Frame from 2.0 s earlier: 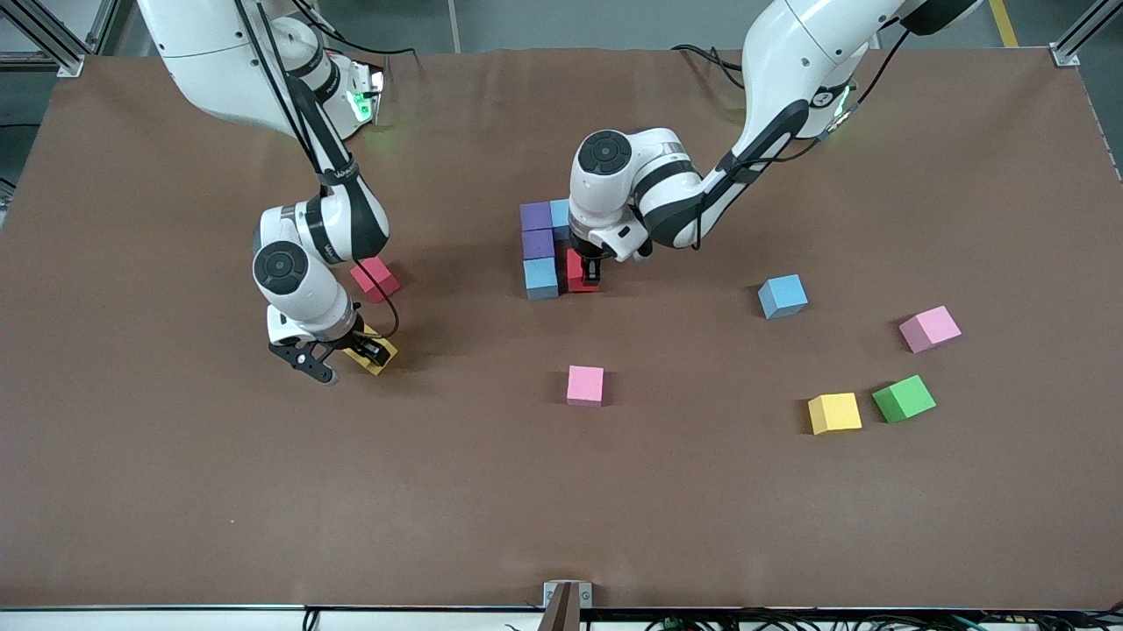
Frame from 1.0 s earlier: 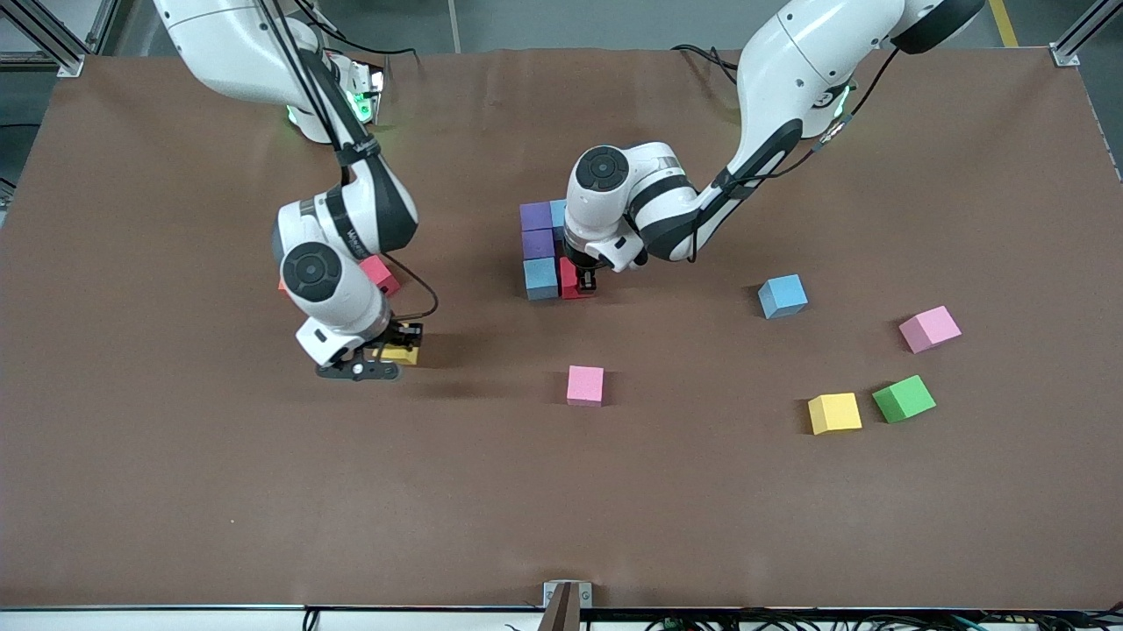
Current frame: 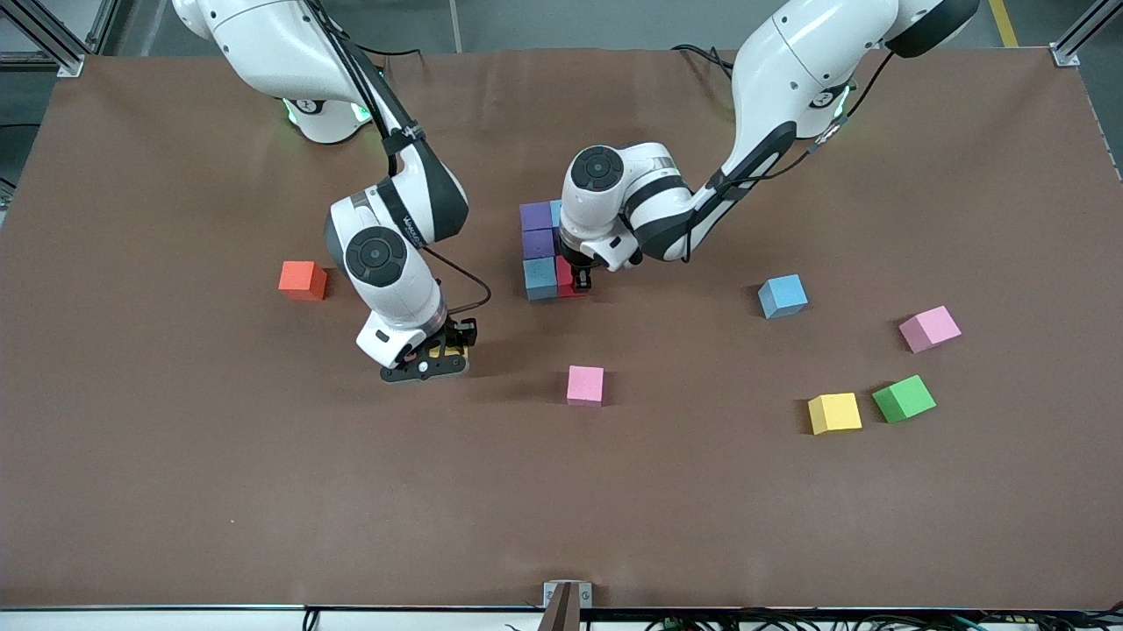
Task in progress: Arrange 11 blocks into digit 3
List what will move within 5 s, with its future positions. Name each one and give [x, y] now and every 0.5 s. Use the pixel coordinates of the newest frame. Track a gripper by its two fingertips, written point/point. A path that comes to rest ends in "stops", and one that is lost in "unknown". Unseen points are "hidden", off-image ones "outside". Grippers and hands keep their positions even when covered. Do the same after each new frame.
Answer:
yellow block: [446, 354] [446, 354] [459, 349] [500, 335] [539, 323] [553, 315] stops
robot's left gripper: [576, 286]/[574, 261] [576, 286]/[574, 261] [574, 289]/[571, 249] [577, 289]/[575, 248] [597, 279]/[597, 237] [653, 325]/[655, 280] [700, 382]/[713, 334] [759, 399]/[787, 357] [794, 411]/[831, 378] [694, 420]/[730, 387] [607, 420]/[625, 376]
robot's right gripper: [431, 355]/[459, 351] [432, 354]/[460, 350] [444, 352]/[471, 348] [479, 347]/[506, 342] [521, 332]/[547, 326] [533, 325]/[558, 317] stops

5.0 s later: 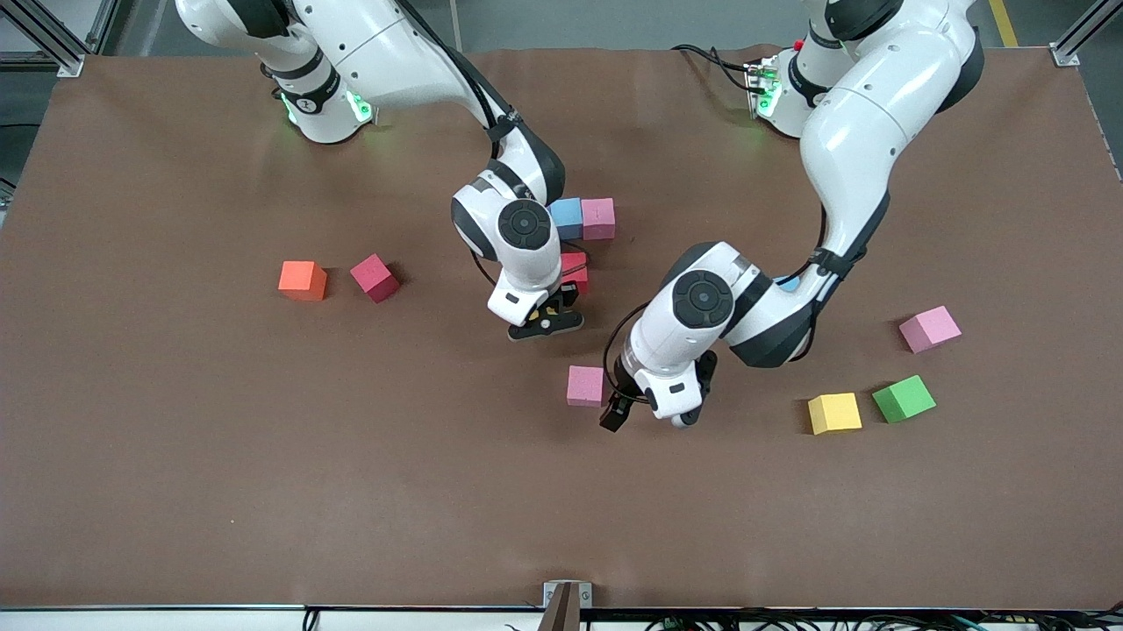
pink block: [584, 386] [584, 386] [584, 386] [584, 386] [584, 383] [600, 392] [622, 360] [632, 314] [624, 288] [618, 280] [612, 275]
robot's left gripper: [606, 420]/[623, 375] [599, 411]/[598, 362] [596, 405]/[594, 357] [596, 401]/[595, 355] [593, 396]/[593, 365] [611, 409]/[610, 382] [631, 372]/[631, 345] [643, 323]/[642, 298] [636, 297]/[633, 273] [629, 289]/[626, 266] [622, 286]/[620, 263]
robot's right gripper: [529, 317]/[554, 312] [531, 313]/[555, 308] [530, 312]/[554, 306] [530, 312]/[555, 307] [525, 313]/[558, 306] [519, 314]/[563, 305] [473, 314]/[523, 309] [353, 325]/[406, 334] [309, 284]/[349, 305] [331, 267]/[364, 293] [351, 267]/[381, 294]

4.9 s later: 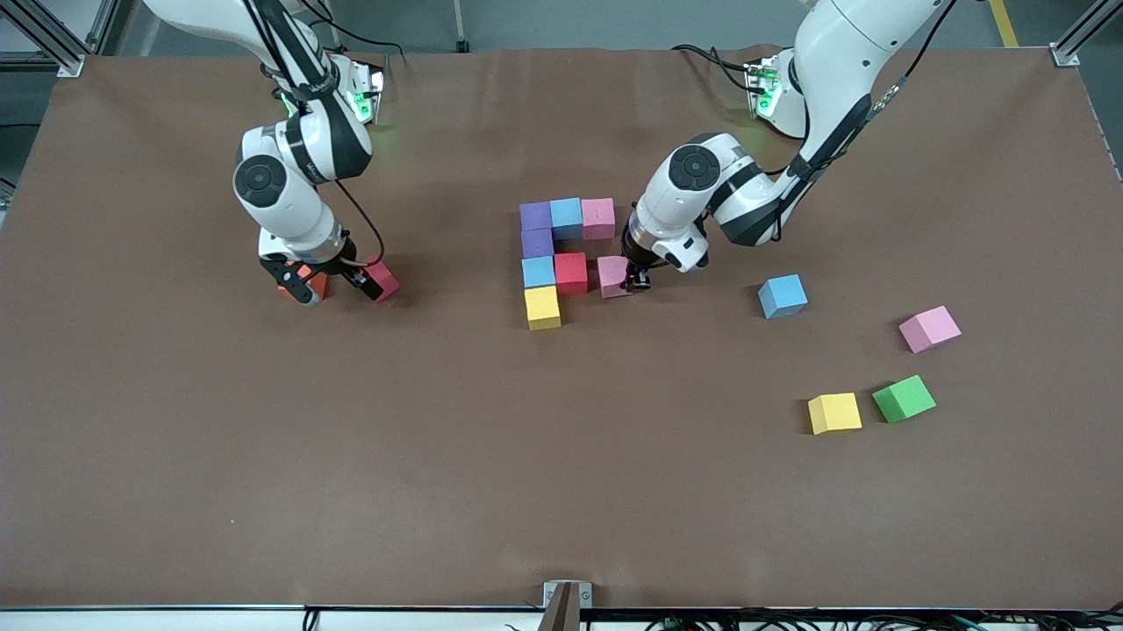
crimson block: [374, 279] [374, 279] [374, 279] [375, 279] [376, 279] [377, 279] [379, 280] [394, 286] [436, 306] [499, 327] [542, 337]
robot's left gripper: [625, 286]/[622, 263] [613, 281]/[611, 259] [611, 280]/[609, 258] [609, 279]/[608, 256] [608, 280]/[607, 257] [609, 282]/[609, 260] [610, 282]/[609, 260] [609, 285]/[608, 261] [610, 295]/[608, 254] [616, 289]/[616, 246] [663, 305]/[666, 256]
robot's right gripper: [344, 268]/[374, 295] [357, 265]/[388, 292] [356, 263]/[386, 290] [352, 260]/[382, 287] [353, 263]/[383, 290] [356, 266]/[383, 291] [358, 267]/[383, 289] [380, 272]/[400, 282] [413, 300]/[438, 301] [483, 336]/[509, 332] [524, 345]/[550, 339]

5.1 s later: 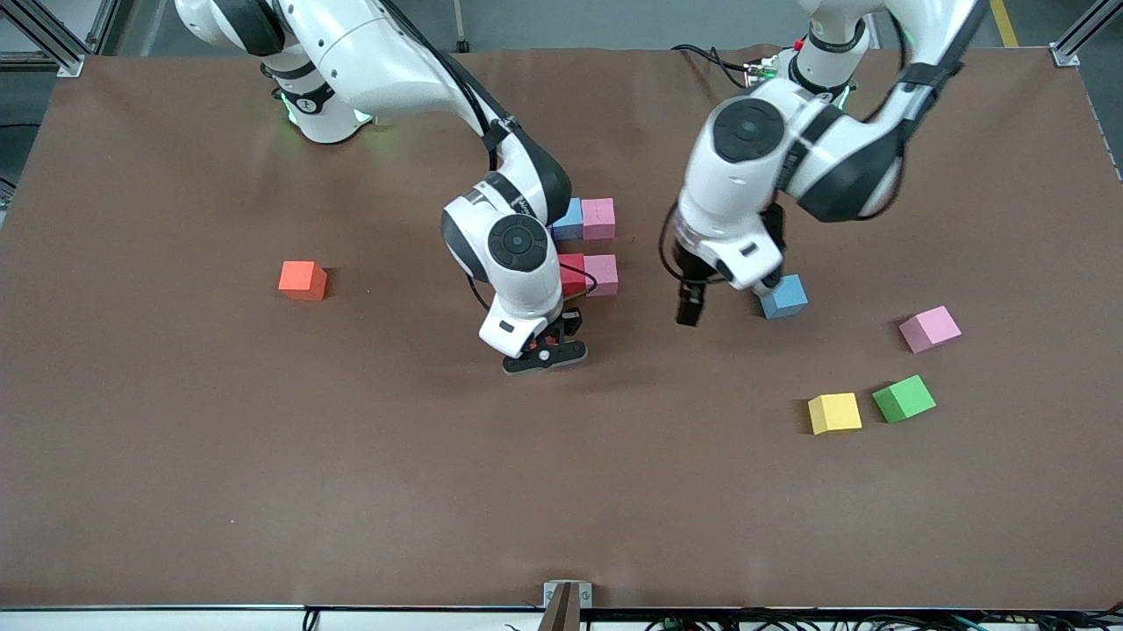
robot's left gripper: [680, 317]/[685, 267] [763, 368]/[782, 320] [831, 395]/[862, 354] [862, 401]/[906, 374] [867, 412]/[917, 398] [862, 429]/[913, 418] [829, 437]/[876, 426] [825, 434]/[871, 424] [819, 432]/[863, 421] [818, 430]/[861, 420] [813, 427]/[854, 418]

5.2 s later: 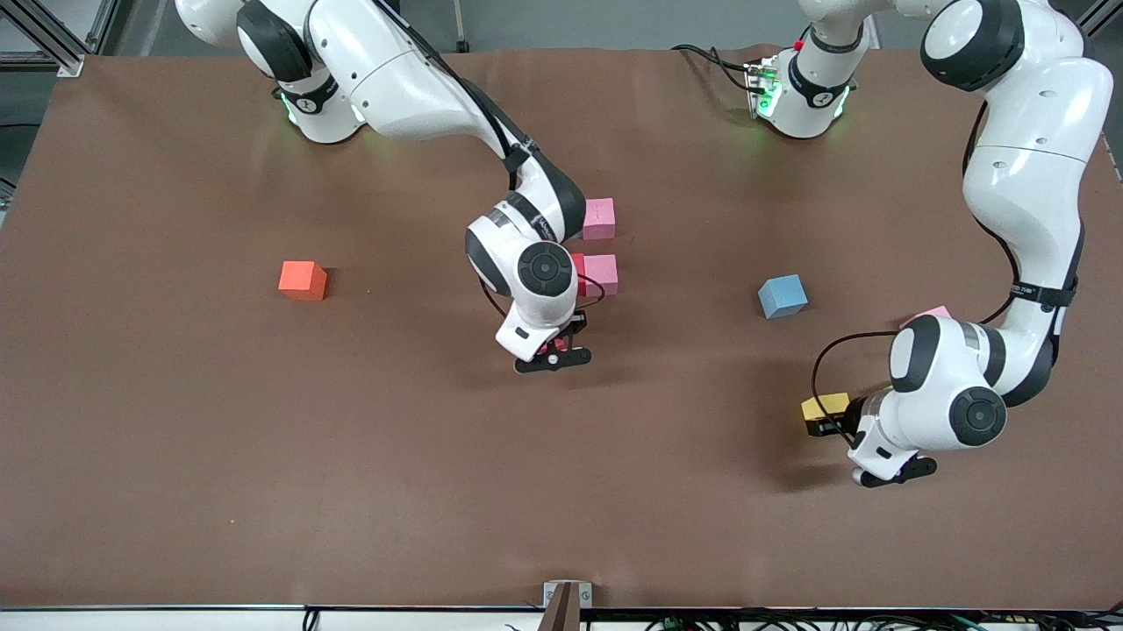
yellow block: [826, 414] [809, 398] [781, 382] [705, 364] [647, 353] [616, 342] [597, 338] [585, 338] [579, 341] stops
robot's left gripper: [813, 426]/[843, 419] [814, 425]/[840, 415] [772, 399]/[793, 376] [704, 383]/[713, 353] [655, 373]/[653, 345] [620, 355]/[615, 328] [605, 352]/[601, 327] [591, 352]/[586, 327] stops
robot's right gripper: [533, 339]/[558, 335] [520, 341]/[565, 333] [518, 344]/[564, 336] [486, 347]/[538, 339] [350, 369]/[409, 370] [223, 350]/[287, 345] [84, 325]/[157, 319] [36, 320]/[110, 318] [77, 325]/[151, 317] [69, 305]/[140, 300] [61, 309]/[132, 305]

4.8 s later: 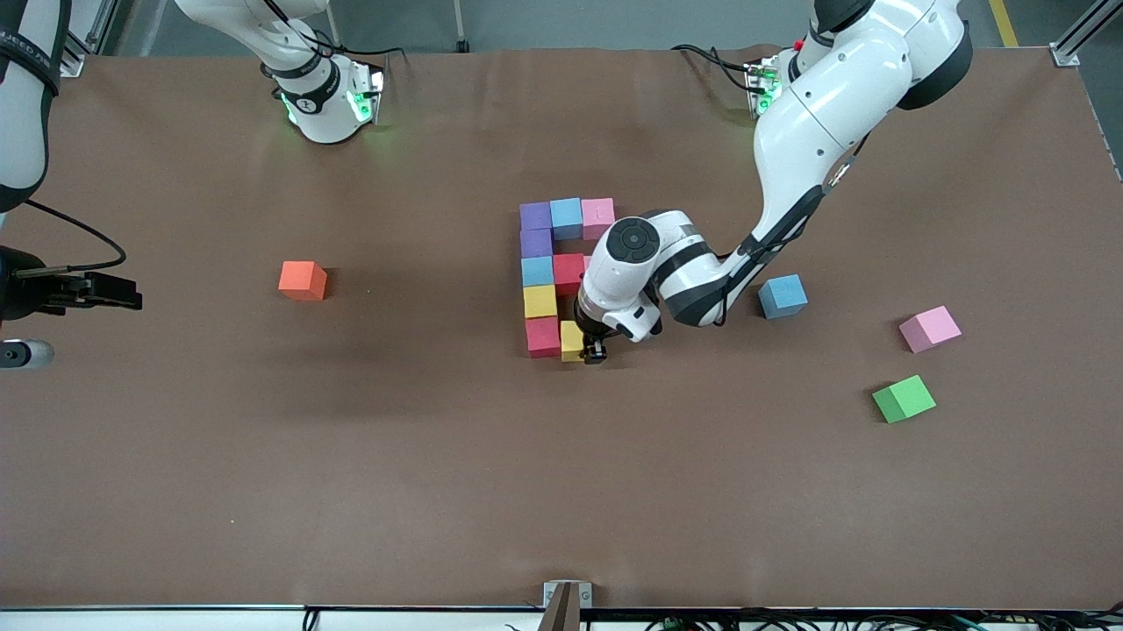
robot's left gripper: [584, 355]/[580, 330] [583, 354]/[580, 329] [583, 353]/[580, 328] [588, 353]/[583, 315] [590, 364]/[584, 322] [589, 354]/[584, 310] [626, 358]/[632, 309] [728, 382]/[754, 335] [853, 393]/[893, 354] [959, 393]/[1006, 365] [931, 412]/[971, 387]
robot's right gripper: [65, 307]/[136, 302] [52, 306]/[124, 301] [55, 304]/[127, 298] [49, 300]/[122, 294] [48, 296]/[121, 290] [51, 291]/[123, 285] [51, 282]/[123, 275] [35, 251]/[108, 245] [46, 233]/[119, 224] [54, 209]/[127, 199] [43, 190]/[118, 180]

